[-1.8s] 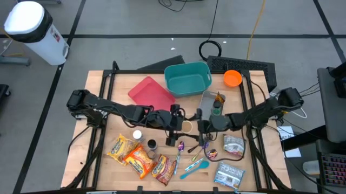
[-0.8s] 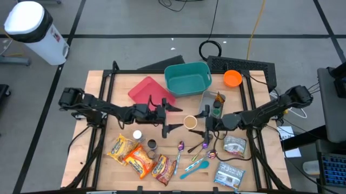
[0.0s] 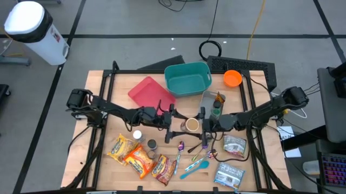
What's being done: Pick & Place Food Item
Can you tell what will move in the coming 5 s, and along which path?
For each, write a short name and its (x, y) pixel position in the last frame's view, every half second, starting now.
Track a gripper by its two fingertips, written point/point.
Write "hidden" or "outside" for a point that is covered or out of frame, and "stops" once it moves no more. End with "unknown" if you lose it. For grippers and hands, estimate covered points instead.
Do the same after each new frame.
can with tan lid: (190, 126) (188, 124) (188, 121) (187, 119) (191, 118) (203, 105) (210, 95) (210, 96) stops
robot's left gripper: (189, 119)/(187, 133) (190, 119)/(189, 131) (189, 116)/(189, 127) (188, 116)/(188, 127) (188, 115)/(188, 126) (183, 109)/(184, 121) stops
robot's right gripper: (185, 133)/(185, 122) (186, 131)/(186, 120) (196, 127)/(196, 111) (185, 125)/(185, 109) (188, 122)/(188, 112) (198, 108)/(201, 98) (205, 94)/(209, 86) (205, 95)/(210, 88) (205, 98)/(209, 91) (205, 98)/(210, 88) (206, 114)/(206, 101)

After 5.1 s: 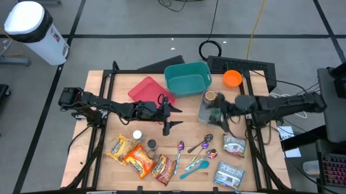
white-capped spice bottle: (138, 136) (138, 136) (138, 136) (138, 136) (138, 136) (138, 136) (139, 136) (142, 136) (142, 136) (143, 134) (145, 132)
robot's left gripper: (182, 111)/(183, 121) (182, 111)/(183, 122) (164, 117)/(164, 127) (140, 124)/(142, 133) (131, 124)/(133, 131) (131, 133)/(132, 139) (137, 137)/(136, 143) (139, 133)/(139, 140) (140, 132)/(139, 141) (142, 130)/(141, 140) (145, 131)/(144, 141)
robot's right gripper: (207, 123)/(205, 110) (203, 140)/(200, 126) stops

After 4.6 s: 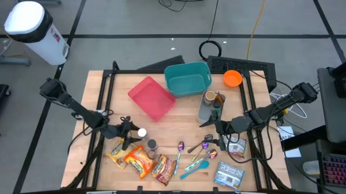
white-capped spice bottle: (143, 134) (145, 132) (147, 129) (148, 126) (148, 126) (148, 127) (148, 128) (148, 127) (152, 125) (164, 125) (181, 128)
robot's left gripper: (142, 131)/(142, 140) (145, 130)/(145, 140) (147, 126)/(148, 135) (147, 124)/(148, 131) (146, 121)/(149, 132) (150, 121)/(151, 132) (151, 125)/(151, 134) (151, 126)/(151, 133) (155, 123)/(156, 130) (169, 120)/(169, 128) (184, 125)/(184, 133)
robot's right gripper: (202, 141)/(200, 127) (202, 141)/(200, 127) (202, 141)/(200, 127) (202, 141)/(200, 127) (202, 141)/(200, 127) (202, 141)/(200, 127) (202, 141)/(200, 127) (202, 141)/(199, 128) (202, 141)/(199, 128) (201, 141)/(199, 127) (198, 131)/(199, 117)

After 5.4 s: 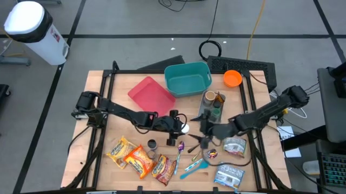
white-capped spice bottle: (183, 129) (183, 129) (183, 129) (183, 129) (183, 129) (183, 129) (185, 128) (197, 117) (205, 109) (207, 108) (208, 107)
robot's left gripper: (185, 126)/(185, 133) (185, 126)/(184, 133) (185, 126)/(184, 134) (185, 126)/(184, 134) (185, 126)/(184, 134) (185, 126)/(184, 136) (186, 126)/(185, 134) (179, 119)/(179, 131) stops
robot's right gripper: (188, 134)/(190, 121) (183, 132)/(184, 120) (183, 135)/(183, 125) (183, 133)/(183, 126) (183, 133)/(183, 126) (183, 134)/(183, 126) (186, 132)/(186, 125) (197, 121)/(199, 114) (205, 107)/(209, 102) stops

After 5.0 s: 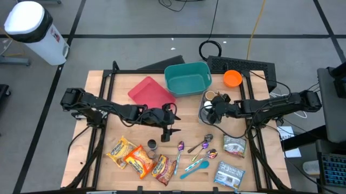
robot's left gripper: (181, 119)/(181, 129) (181, 119)/(181, 129) (181, 119)/(181, 129) (181, 120)/(181, 129) (180, 120)/(180, 129) (178, 125)/(178, 134) (159, 149)/(155, 158) (154, 140)/(153, 150) (154, 137)/(153, 146) stops
robot's right gripper: (206, 108)/(209, 103) (206, 106)/(210, 102) (206, 107)/(210, 101) (204, 107)/(208, 101) (202, 116)/(204, 109) (203, 125)/(204, 117) stops

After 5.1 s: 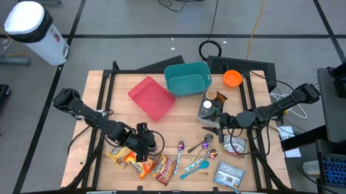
black-capped spice bottle: (152, 145) (153, 144) (154, 143) (153, 144) (153, 144) (153, 144) (153, 144) (153, 144) (153, 144) (155, 142) (156, 137)
robot's left gripper: (153, 138)/(153, 150) (157, 140)/(156, 153) (154, 138)/(154, 151) (149, 134)/(149, 147) (146, 135)/(146, 149) (149, 148)/(145, 162) (144, 135)/(141, 148) (145, 131)/(144, 143) (151, 135)/(149, 147) (159, 136)/(157, 148) (160, 132)/(160, 138)

